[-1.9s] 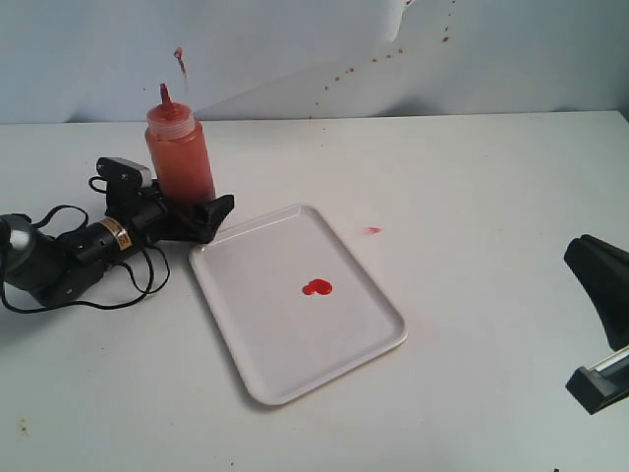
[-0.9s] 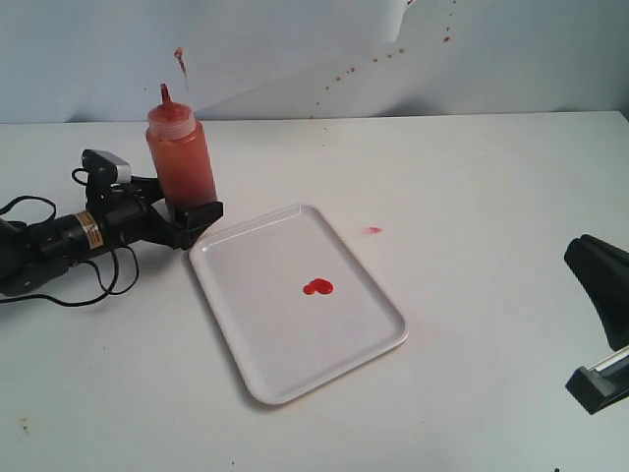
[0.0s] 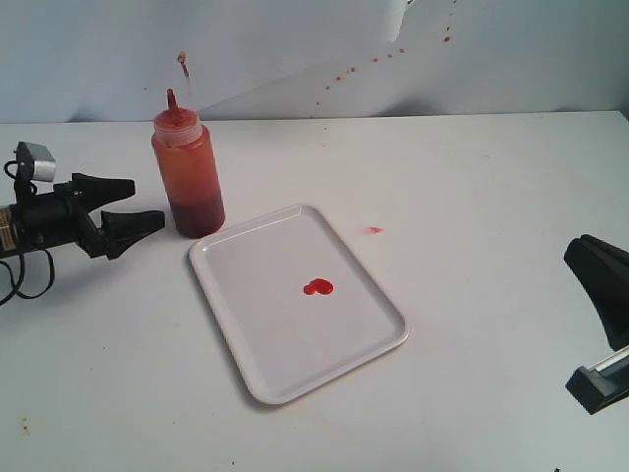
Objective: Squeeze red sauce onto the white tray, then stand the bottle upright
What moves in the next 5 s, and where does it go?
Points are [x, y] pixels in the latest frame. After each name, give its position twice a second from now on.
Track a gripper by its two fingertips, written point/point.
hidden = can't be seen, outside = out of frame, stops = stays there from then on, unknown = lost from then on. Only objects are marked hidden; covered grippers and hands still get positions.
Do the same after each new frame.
robot's left gripper: [137, 187]/[164, 216] [118, 131]/[144, 148] [130, 72]/[133, 75] [174, 115]/[174, 115] [3, 136]/[3, 136] outside outside outside outside outside outside

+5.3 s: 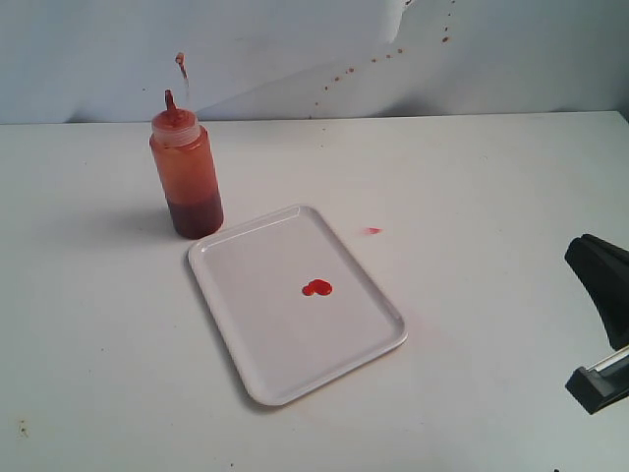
robot's right gripper: [576, 245]/[576, 245] [576, 245]/[576, 245] [576, 245]/[576, 245] [576, 245]/[576, 245] [576, 245]/[576, 245] [576, 245]/[576, 245] [596, 231]/[596, 231] outside outside outside outside

